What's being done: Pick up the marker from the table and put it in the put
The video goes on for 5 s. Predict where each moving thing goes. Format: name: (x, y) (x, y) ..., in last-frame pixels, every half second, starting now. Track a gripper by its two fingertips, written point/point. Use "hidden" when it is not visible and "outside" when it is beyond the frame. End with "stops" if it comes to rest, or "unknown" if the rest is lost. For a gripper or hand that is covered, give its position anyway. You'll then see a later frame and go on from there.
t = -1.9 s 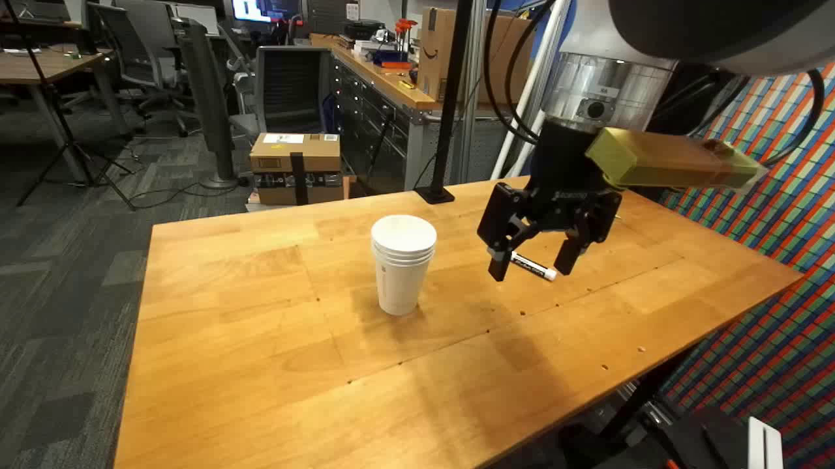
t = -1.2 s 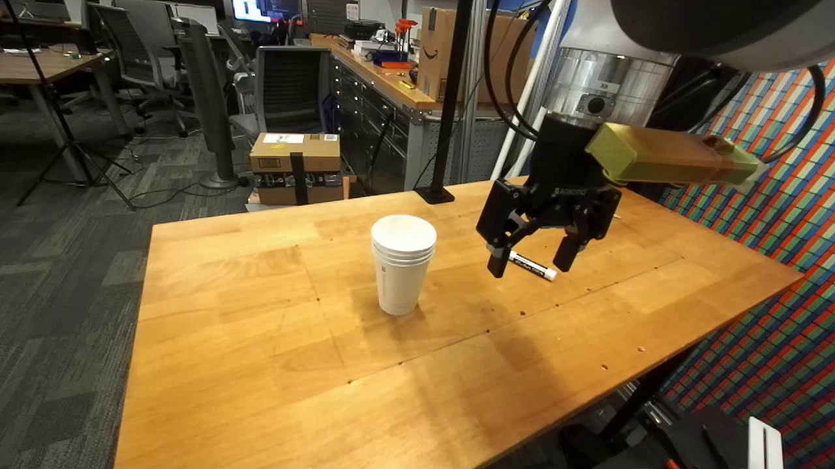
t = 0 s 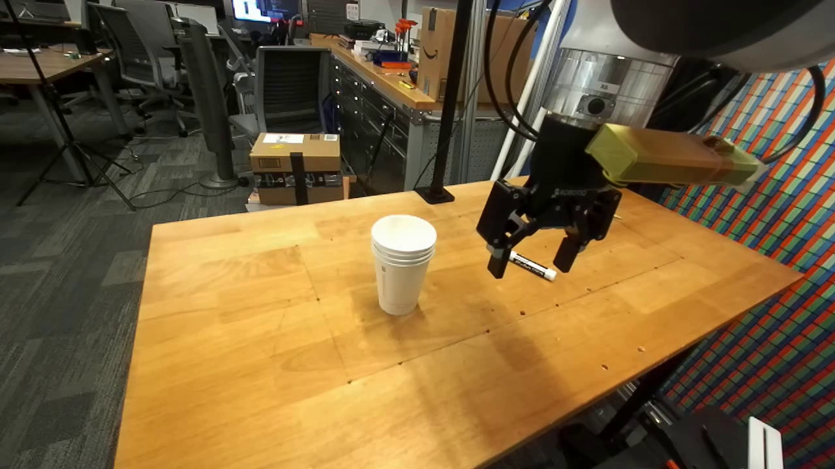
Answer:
gripper: (558, 267)/(498, 273) (576, 255)/(525, 260) (576, 223)/(546, 229) (563, 214)/(548, 225) (561, 213)/(550, 225) (544, 229)/(531, 243) (542, 245)/(530, 261) (544, 256)/(533, 271) (536, 266)/(526, 282) (534, 270)/(529, 280) (533, 274)/(531, 277)

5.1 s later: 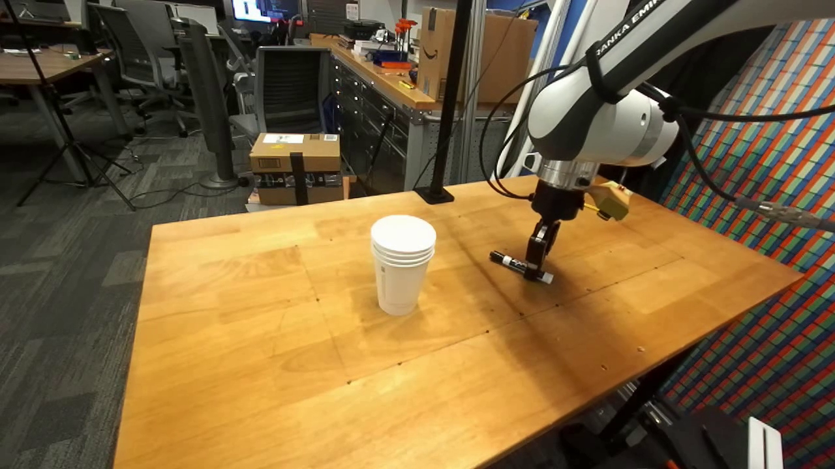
black and white marker: (521, 267) (500, 243) (472, 201) (432, 170) (388, 150) (381, 139) (405, 160) (379, 146) (363, 132) (398, 148) (417, 183)
gripper: (532, 274)/(530, 278) (510, 256)/(507, 259) (487, 209)/(483, 212) (437, 173)/(432, 177) (391, 156)/(383, 157) (383, 149)/(374, 147) (407, 171)/(398, 170) (369, 154)/(358, 152) (350, 151)/(338, 150) (379, 168)/(368, 168) (396, 182)/(386, 182)

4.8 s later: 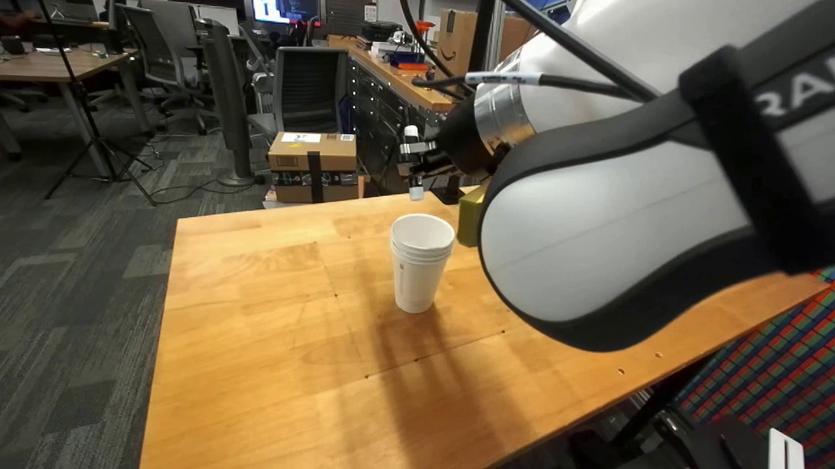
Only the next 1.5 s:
black and white marker: (414, 155) (423, 226) (424, 259) (414, 257)
gripper: (393, 174)/(383, 175) (404, 193)/(383, 195) (434, 195)/(378, 202) (438, 196)/(381, 203)

